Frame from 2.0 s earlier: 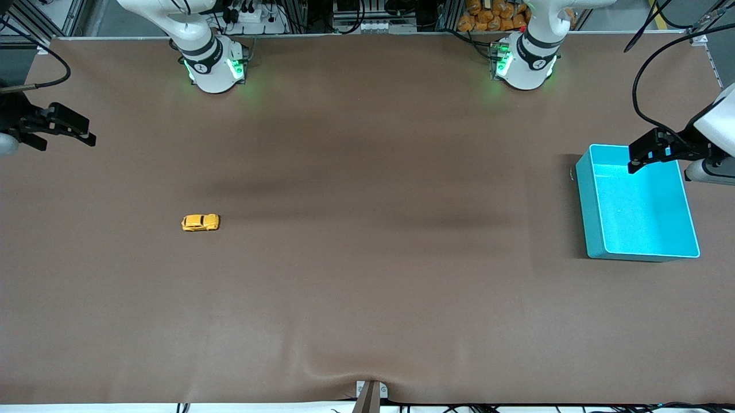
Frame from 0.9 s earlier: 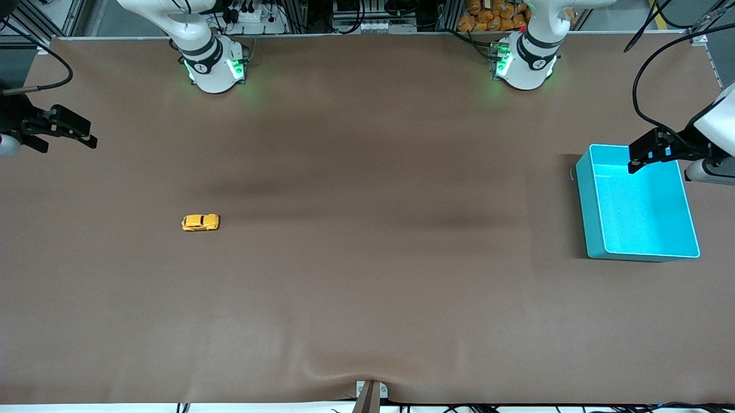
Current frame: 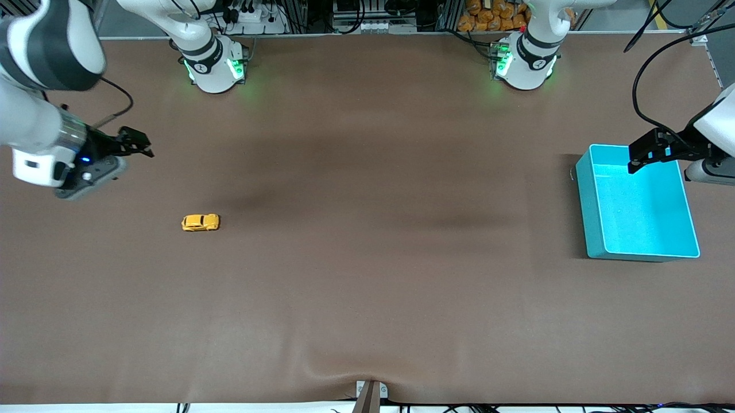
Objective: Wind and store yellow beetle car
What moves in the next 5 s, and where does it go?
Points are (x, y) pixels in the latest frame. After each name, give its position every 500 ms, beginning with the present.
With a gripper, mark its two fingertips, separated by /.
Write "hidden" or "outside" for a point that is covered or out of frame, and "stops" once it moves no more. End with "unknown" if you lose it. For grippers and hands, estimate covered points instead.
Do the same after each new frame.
robot's left gripper: (631, 170)/(683, 176) (629, 170)/(681, 176) (627, 168)/(678, 174) (627, 167)/(679, 173) (628, 166)/(679, 173) (629, 167)/(681, 174) (634, 171)/(686, 177) (639, 172)/(691, 177) (640, 173)/(692, 176) stops
robot's right gripper: (115, 174)/(149, 154) (151, 194)/(175, 167) (175, 214)/(186, 183) (189, 225)/(193, 196) (194, 229)/(197, 202) (196, 232)/(199, 206) (198, 230)/(200, 210) (200, 227)/(202, 213) (204, 227)/(205, 213) (202, 227)/(204, 214) (196, 228)/(198, 214)

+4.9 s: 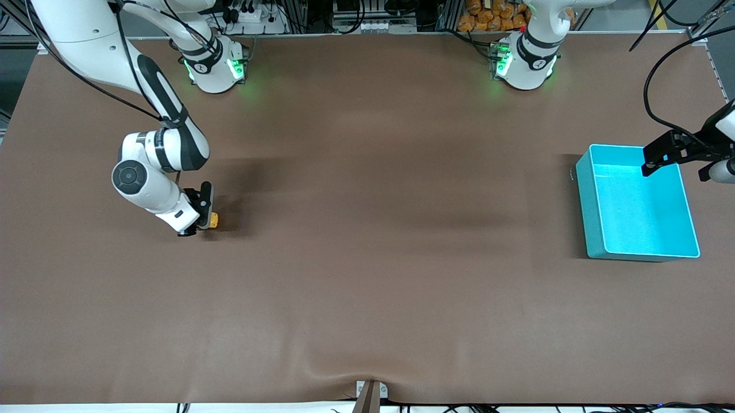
yellow beetle toy car: (201, 220) (193, 221) (184, 221) (172, 221) (160, 221) (149, 221) (141, 221) (151, 220) (230, 227) (341, 231) (453, 231)
robot's right gripper: (198, 228)/(200, 214) (189, 228)/(191, 215) (180, 228)/(182, 215) (169, 228)/(171, 215) (158, 228)/(161, 215) (146, 228)/(149, 214) (137, 227)/(140, 214) (129, 227)/(133, 207) (112, 234)/(117, 208) stops

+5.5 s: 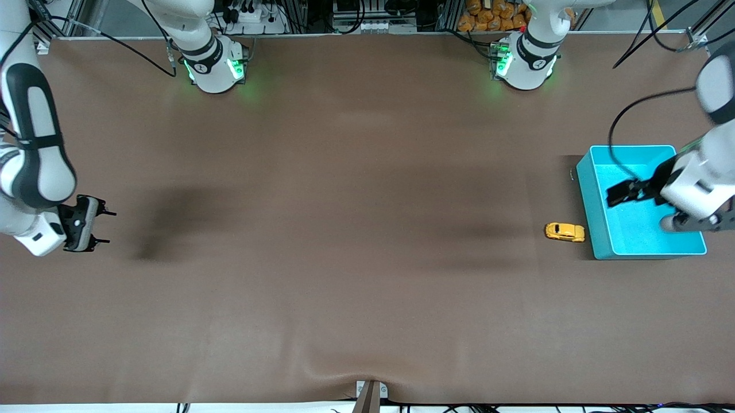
yellow beetle toy car: (565, 232) (565, 232) (565, 232) (565, 232) (565, 232) (565, 232) (565, 233) (566, 236) (589, 231) (635, 216) (650, 209)
robot's left gripper: (611, 202)/(655, 200) (575, 231)/(605, 215) (567, 240)/(582, 213) (573, 248)/(579, 218) (570, 251)/(572, 221) (566, 251)/(567, 221) (566, 243)/(567, 227) (567, 246)/(568, 232) (588, 240)/(592, 225) (630, 222)/(643, 211) (646, 213)/(661, 207)
robot's right gripper: (107, 240)/(113, 215) (76, 247)/(88, 219) (76, 254)/(94, 224) (63, 249)/(91, 211) (66, 186)/(101, 156) (74, 137)/(115, 119) (61, 123)/(103, 116) (55, 134)/(96, 129) (48, 138)/(91, 134) stops

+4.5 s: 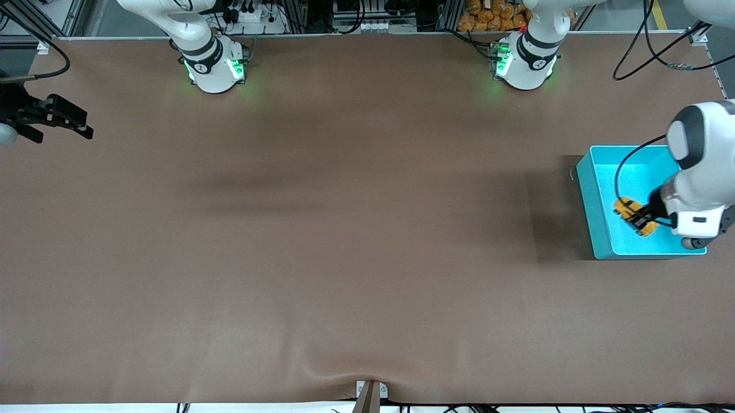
yellow beetle toy car: (635, 216) (650, 209) (637, 209) (634, 209) (628, 210) stops
robot's left gripper: (630, 222)/(643, 211) (646, 213)/(661, 207) (630, 213)/(645, 207) (628, 212)/(643, 207) (621, 213)/(637, 208) (619, 218)/(649, 208) (643, 225)/(678, 214) (653, 207)/(696, 195) (642, 185)/(689, 177) (606, 153)/(657, 151) (595, 133)/(644, 132)

